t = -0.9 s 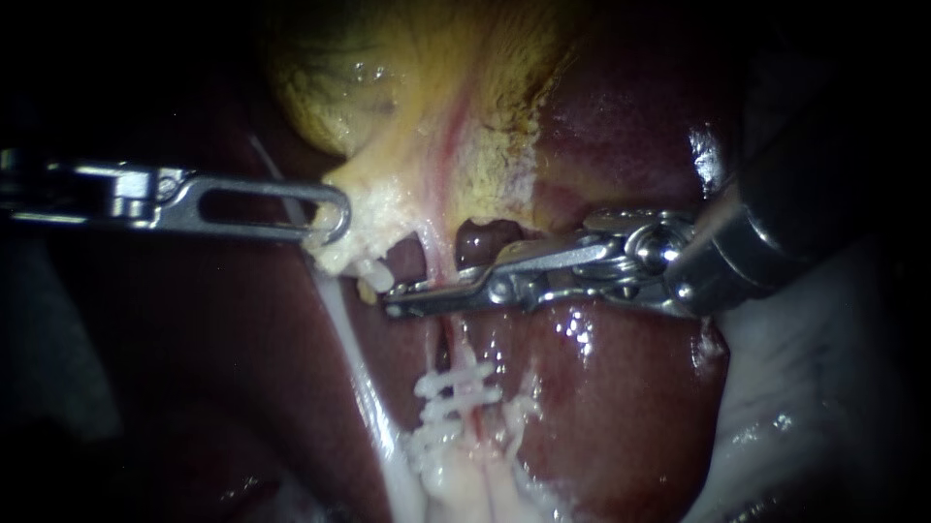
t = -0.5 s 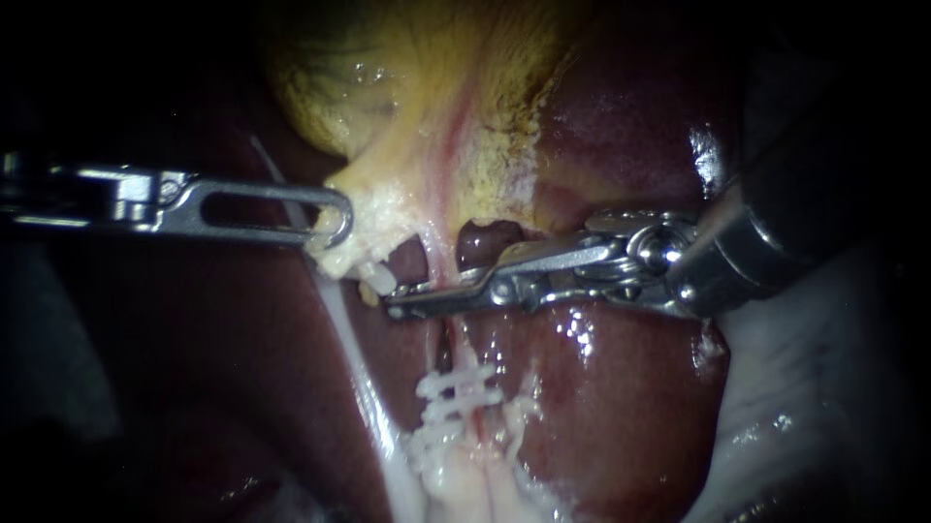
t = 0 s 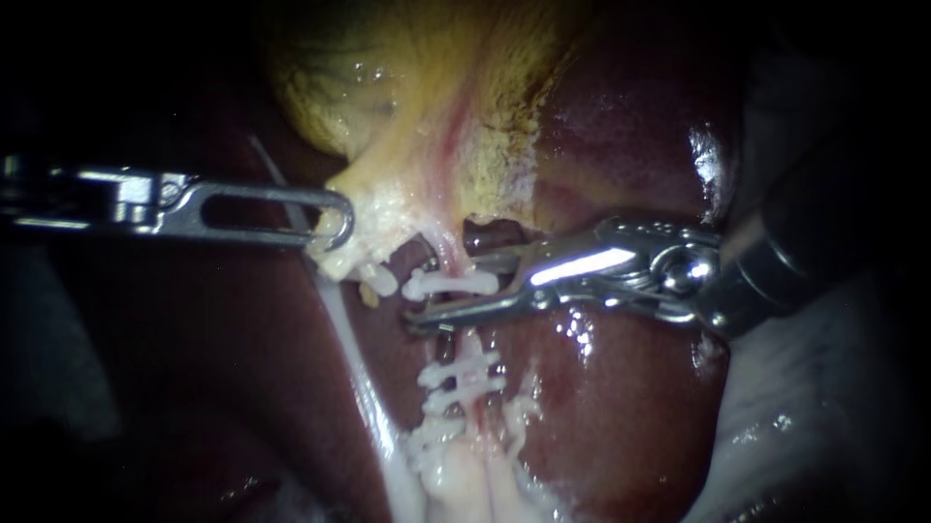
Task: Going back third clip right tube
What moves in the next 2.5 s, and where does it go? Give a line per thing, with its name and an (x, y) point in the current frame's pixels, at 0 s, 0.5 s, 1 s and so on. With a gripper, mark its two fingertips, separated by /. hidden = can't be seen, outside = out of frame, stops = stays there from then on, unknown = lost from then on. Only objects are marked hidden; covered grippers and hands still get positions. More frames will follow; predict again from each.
yellow gallbladder with duct stump: (415, 108) (415, 108) (415, 108) (419, 109) (428, 112) (433, 113)
left gripper: (354, 219)/(348, 228) (354, 219)/(348, 228) (354, 221)/(348, 230) (362, 228)/(356, 237) (406, 239)/(399, 248) (432, 245)/(425, 254)
right gripper: (423, 267)/(410, 325) (464, 253)/(439, 321) (512, 240)/(512, 315) (580, 224)/(586, 315) (582, 228)/(588, 318) (583, 231)/(589, 320)

